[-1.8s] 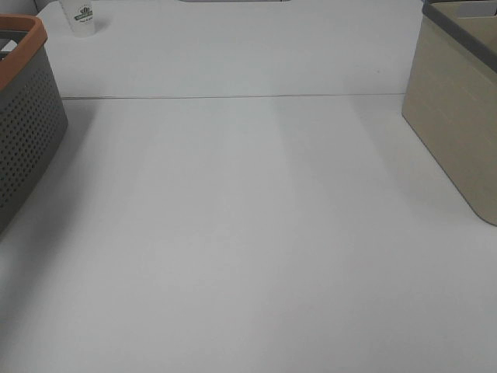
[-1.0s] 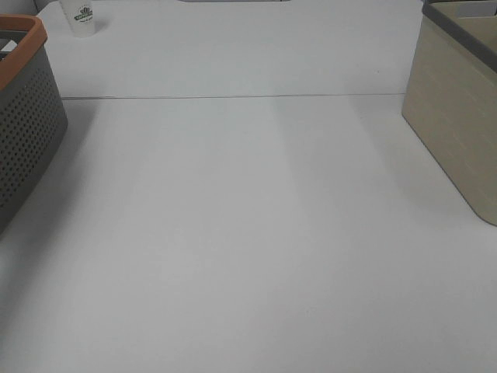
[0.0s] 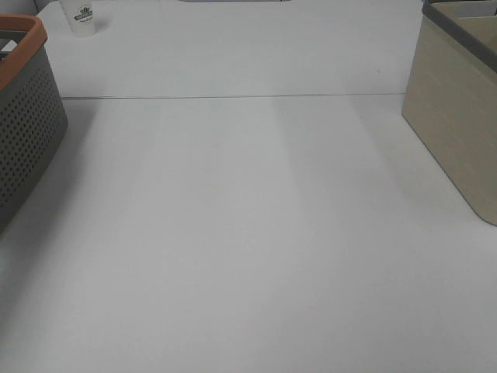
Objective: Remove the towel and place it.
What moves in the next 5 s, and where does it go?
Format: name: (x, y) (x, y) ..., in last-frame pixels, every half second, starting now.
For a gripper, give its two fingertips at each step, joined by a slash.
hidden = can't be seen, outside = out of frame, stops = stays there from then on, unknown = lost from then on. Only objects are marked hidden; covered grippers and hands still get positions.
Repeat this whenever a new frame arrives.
dark grey towel: hidden hidden hidden hidden hidden (2, 49) (42, 17) (87, 42) (131, 75) (154, 93) (153, 92)

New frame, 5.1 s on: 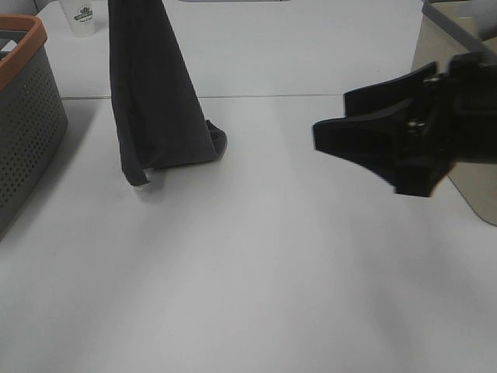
dark grey towel: (152, 92) (152, 92) (150, 93) (145, 93) (143, 93) (148, 92) (147, 87) (143, 79) (153, 68) (148, 70) (210, 78)
right gripper: (314, 136)/(345, 103) (197, 177)/(227, 151) (156, 184)/(172, 159) (119, 188)/(135, 164) (91, 183)/(109, 163) (75, 172)/(95, 155) (71, 162)/(87, 148) (73, 153)/(78, 147) (140, 99)/(143, 94) (219, 91)/(222, 85) (317, 53)/(316, 48)

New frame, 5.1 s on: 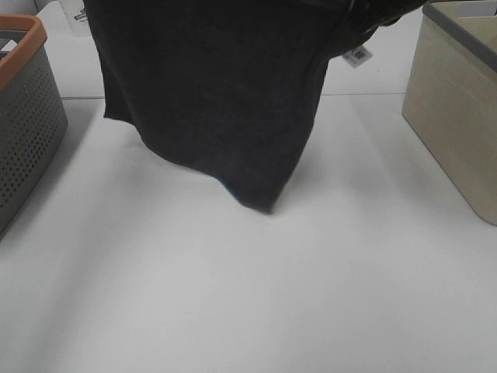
dark grey towel: (219, 79) (227, 69) (235, 61) (244, 61) (255, 129) (253, 150) (252, 159) (252, 176) stops
left gripper: outside outside outside (165, 2)/(165, 5) (181, 109)/(182, 114) (165, 172)/(166, 177) (164, 188)/(166, 193) (149, 177)/(171, 193) (132, 88)/(153, 108) (107, 8)/(126, 26) outside
right gripper: (330, 48)/(328, 43) outside outside (351, 37)/(349, 33) (346, 141)/(343, 137) (343, 208)/(342, 203) (342, 228)/(342, 222) (345, 226)/(349, 202) (353, 120)/(364, 96) (370, 26)/(376, 8) outside

